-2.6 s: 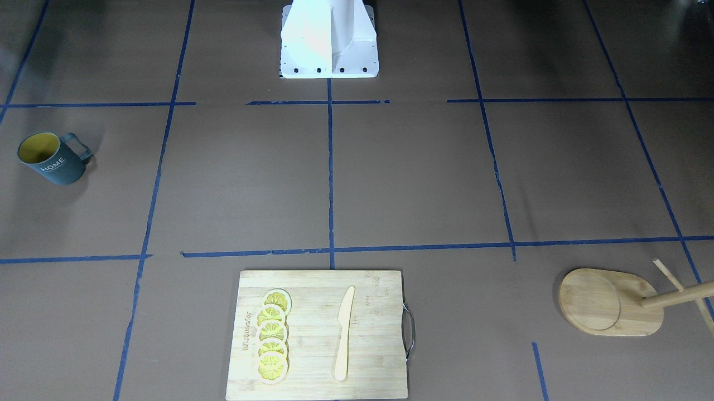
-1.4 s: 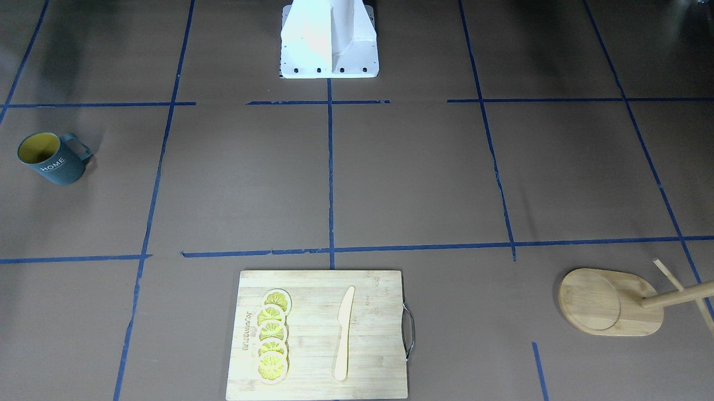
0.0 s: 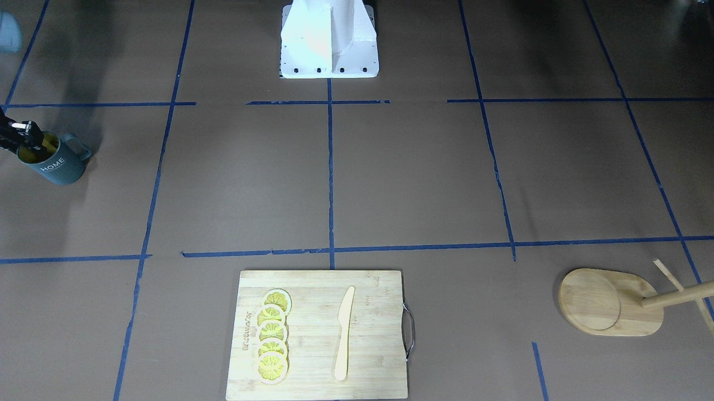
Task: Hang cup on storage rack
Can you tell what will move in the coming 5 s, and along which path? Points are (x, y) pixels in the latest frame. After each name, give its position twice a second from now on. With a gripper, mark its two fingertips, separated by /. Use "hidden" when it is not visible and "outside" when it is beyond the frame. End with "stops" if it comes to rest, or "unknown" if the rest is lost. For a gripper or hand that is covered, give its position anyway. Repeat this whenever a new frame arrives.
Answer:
blue mug with yellow interior: (55, 158) (97, 157) (162, 159) (286, 170) (328, 189) (336, 196) stops
robot's left gripper: outside outside outside outside outside outside outside/(669, 121) (552, 167)/(510, 144) (434, 179)/(400, 152) (397, 196)/(369, 166) (380, 186)/(356, 157)
robot's right gripper: (46, 153)/(18, 154) (47, 152)/(45, 153) (149, 156)/(147, 156) (271, 164)/(269, 164) (314, 189)/(312, 189) (317, 193)/(314, 193) (314, 173)/(283, 173) (225, 161)/(181, 160) (181, 173)/(136, 172) (158, 179)/(111, 179) (157, 180)/(110, 180)

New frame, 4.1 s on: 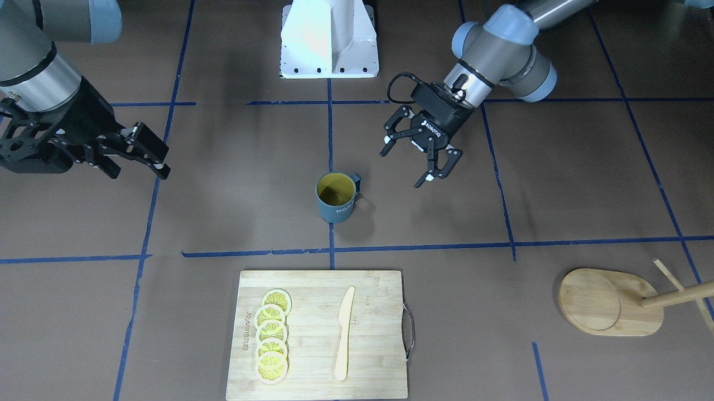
blue mug with yellow interior: (337, 197) (337, 197) (337, 197) (337, 197) (337, 197) (338, 198) (339, 198) (342, 199) (359, 206) (411, 229) (493, 254)
robot's left gripper: (418, 186)/(386, 157) (393, 196)/(366, 166) (376, 185)/(352, 156) (369, 191)/(345, 164) (366, 196)/(344, 172) (363, 197)/(347, 179) (362, 198)/(349, 184) (357, 194)/(351, 187) (367, 198)/(361, 191) (414, 216)/(407, 210) (492, 239)/(489, 235)
robot's right gripper: (169, 176)/(123, 176) (157, 179)/(110, 180) (157, 180)/(110, 180) (156, 180)/(110, 181) (156, 180)/(110, 180) (156, 180)/(110, 180) (157, 181)/(110, 181) (157, 182)/(111, 182) (156, 182)/(110, 182) (154, 181)/(107, 180) (149, 183)/(102, 182)

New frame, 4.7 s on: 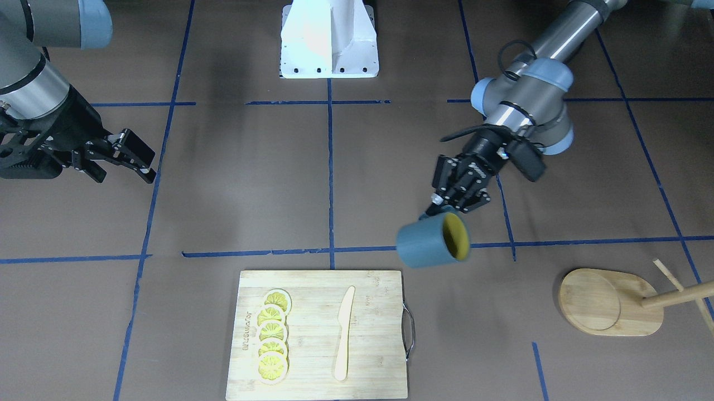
blue mug with yellow interior: (433, 238) (538, 267) (643, 295) (678, 305) (685, 308) (690, 307) (693, 305) stops
robot's left gripper: (445, 228)/(439, 223) (527, 243)/(527, 240) (620, 264)/(631, 264) (651, 274)/(667, 276) (671, 272)/(688, 274) (678, 271)/(694, 273) (681, 269)/(697, 272) (690, 268)/(705, 271) (689, 266)/(706, 269) (669, 251)/outside (672, 222)/outside

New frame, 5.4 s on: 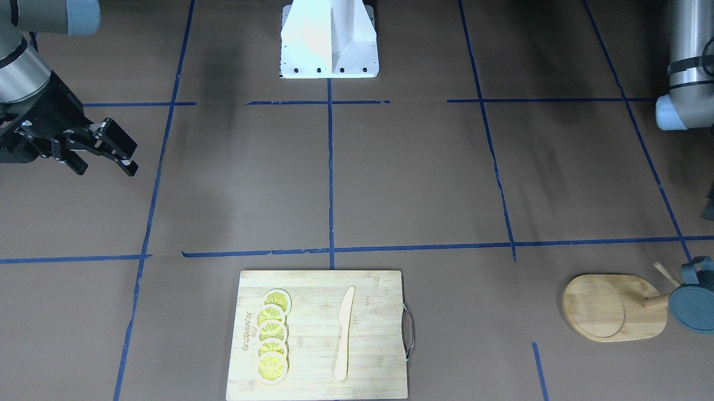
robot's left gripper: (697, 220)/(712, 209) outside outside outside outside outside outside outside outside stops
robot's right gripper: (135, 174)/(88, 173) (73, 177)/(21, 179) outside outside outside outside outside outside outside stops

